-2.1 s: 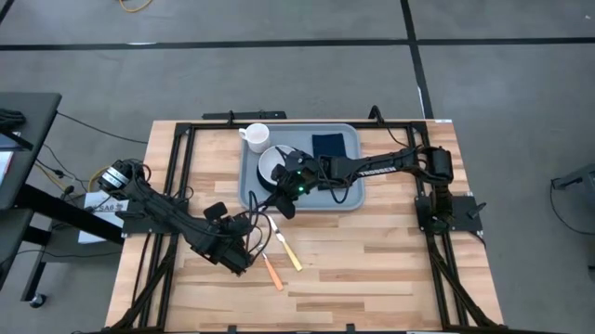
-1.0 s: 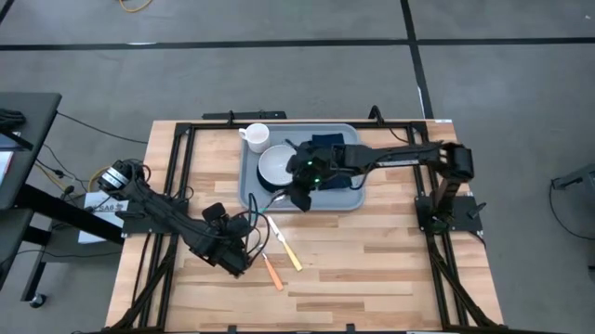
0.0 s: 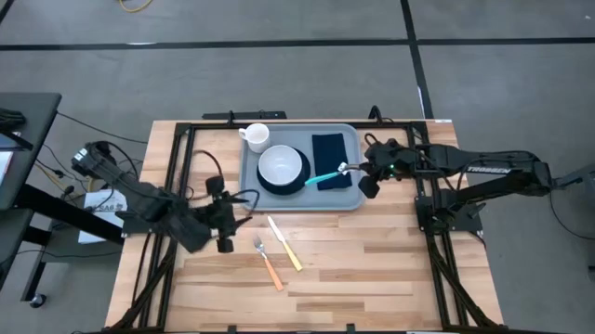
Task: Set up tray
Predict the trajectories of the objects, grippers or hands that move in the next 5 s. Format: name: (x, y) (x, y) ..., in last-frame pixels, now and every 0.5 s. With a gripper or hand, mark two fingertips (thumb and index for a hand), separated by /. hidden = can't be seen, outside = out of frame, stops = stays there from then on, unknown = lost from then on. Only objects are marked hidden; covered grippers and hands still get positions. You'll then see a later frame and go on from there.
teal-handled spoon: (327, 175) (325, 189) (334, 168) (338, 155) (337, 150) (338, 156) (339, 165) (336, 163) (334, 165) (327, 164) (323, 163)
black camera: hidden hidden hidden (374, 329) (369, 316) (362, 315) (355, 318) (353, 311) (347, 302) (344, 298) (342, 298)
human hand: outside outside outside outside (392, 310)/(414, 303) (385, 311)/(407, 303) (376, 313)/(399, 302) (371, 305)/(393, 294) (363, 295)/(384, 286) (357, 292)/(379, 283) (355, 291)/(378, 284)
robot's left gripper: (250, 201)/(252, 215) (263, 185)/(265, 199) (257, 166)/(261, 181) (256, 167)/(259, 181) (256, 162)/(259, 175) (257, 166)/(260, 179) stops
robot's right gripper: (359, 167)/(359, 167) (353, 180)/(353, 180) (359, 156)/(359, 156) (359, 133)/(359, 133) (343, 122)/(343, 122) (341, 131)/(341, 131) (341, 137)/(341, 137) (339, 139)/(339, 139) (333, 138)/(333, 138) (329, 142)/(329, 142) (328, 141)/(327, 141)

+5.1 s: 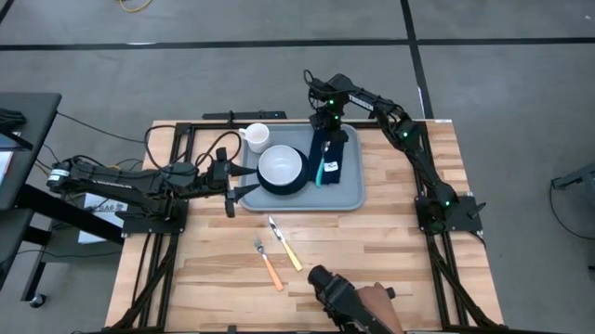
black camera: (342, 298) (342, 298) (340, 300) (337, 302) (337, 302) (339, 302) (339, 309) (316, 325) hidden hidden hidden
human hand: (355, 291)/(377, 284) (355, 291)/(377, 285) (350, 290)/(376, 286) (346, 289)/(376, 288) (347, 290)/(377, 289) (351, 292)/(380, 291) (357, 305)/(384, 302) outside outside outside outside
robot's right gripper: (327, 141)/(327, 140) (329, 140)/(329, 140) (329, 140)/(329, 140) (328, 140)/(328, 139) (328, 140)/(328, 139) (331, 142)/(330, 139) (332, 142)/(332, 138) (322, 159)/(321, 156) (347, 174)/(347, 170) (340, 173)/(340, 168) (330, 171)/(330, 171)

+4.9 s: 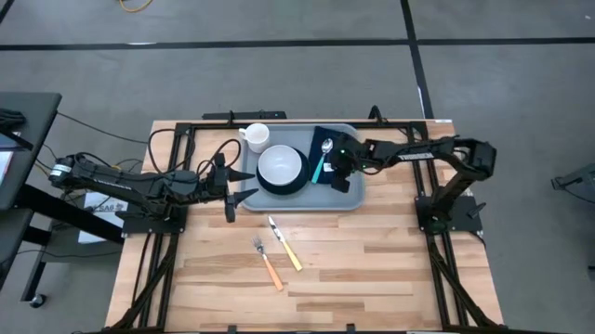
teal-handled spoon: (321, 161) (325, 165) (330, 169) stops
robot's left gripper: (256, 176)/(259, 189) (256, 176)/(259, 189) (256, 176)/(259, 189) (256, 176)/(259, 189) (248, 178)/(250, 190) (244, 175)/(246, 189) (245, 181)/(246, 196) (247, 197)/(244, 211) (240, 224)/(234, 237) (226, 251)/(216, 263) (224, 253)/(214, 265)
robot's right gripper: (331, 169)/(331, 169) (332, 180)/(332, 180) (344, 181)/(344, 181) (336, 174)/(337, 171) (337, 204)/(338, 201) (341, 213)/(344, 210) (320, 222)/(322, 219) (295, 245)/(296, 241) (274, 257)/(275, 253) (275, 257)/(277, 253) (257, 248)/(259, 244)

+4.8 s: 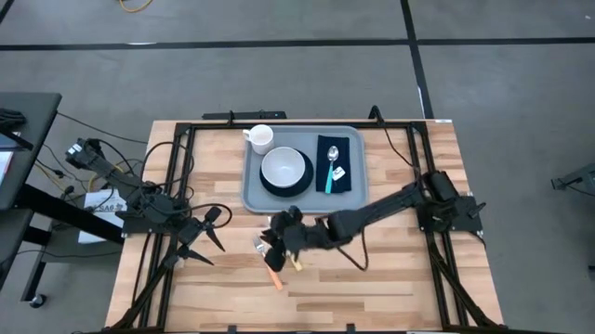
robot's left gripper: (224, 253)/(214, 265) (223, 252)/(213, 264) (224, 248)/(215, 260) (224, 248)/(215, 260) (224, 248)/(215, 260) (226, 245)/(217, 258) (233, 243)/(226, 256) (248, 252)/(241, 263) (254, 249)/(245, 257) (261, 251)/(251, 257) (267, 249)/(257, 255)
robot's right gripper: (261, 239)/(263, 235) (254, 260)/(255, 257) (274, 250)/(276, 246) (277, 246)/(279, 243) (274, 248)/(276, 245) (261, 256)/(263, 253) (286, 244)/(288, 240) (331, 213)/(334, 209) (345, 217)/(348, 215) (342, 221)/(345, 218) (343, 226)/(346, 223)

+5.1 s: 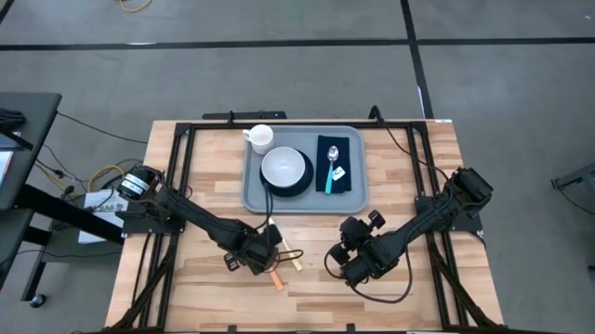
orange-handled fork: (269, 264) (269, 264) (268, 264) (267, 264) (267, 252) (277, 232) (287, 215) stops
robot's left gripper: (267, 249)/(257, 255) (267, 252)/(257, 257) (263, 254)/(258, 257) (261, 254)/(260, 255) (265, 249)/(265, 249) (272, 221)/(271, 221) (285, 200)/(284, 200) (285, 196)/(284, 196) (284, 200)/(284, 200) stops
robot's right gripper: (343, 226)/(346, 223) (343, 226)/(346, 223) (342, 227)/(345, 224) (341, 227)/(344, 224) (340, 228)/(343, 225) (337, 227)/(340, 224) (336, 217)/(340, 214) (326, 233)/(329, 229) (313, 236)/(319, 225) (299, 230)/(305, 214) (295, 218)/(298, 209)

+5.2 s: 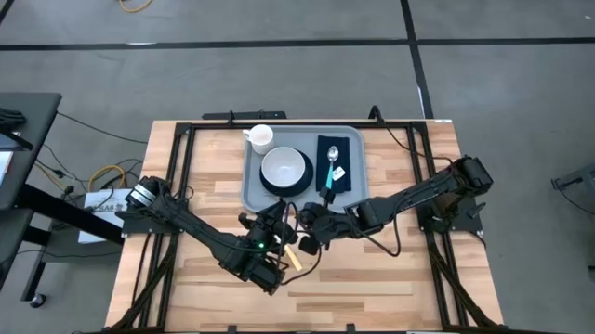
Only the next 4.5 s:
orange-handled fork: (289, 212) (289, 212) (291, 212) (293, 188) (312, 159) (321, 158) (330, 158) (328, 158) (325, 159) (324, 162)
robot's left gripper: (284, 202)/(284, 201) (285, 203)/(283, 203) (281, 206)/(273, 208) (254, 204)/(248, 216) (229, 186)/(224, 202) (221, 199)/(217, 214) (227, 205)/(222, 219) stops
robot's right gripper: (296, 217)/(296, 215) (294, 220)/(295, 217) (294, 221)/(295, 219) (299, 205)/(301, 203) (311, 182)/(313, 181) (318, 171)/(320, 172) (326, 175)/(327, 175) (317, 167)/(319, 168) (319, 177)/(320, 177) (317, 177)/(319, 178)

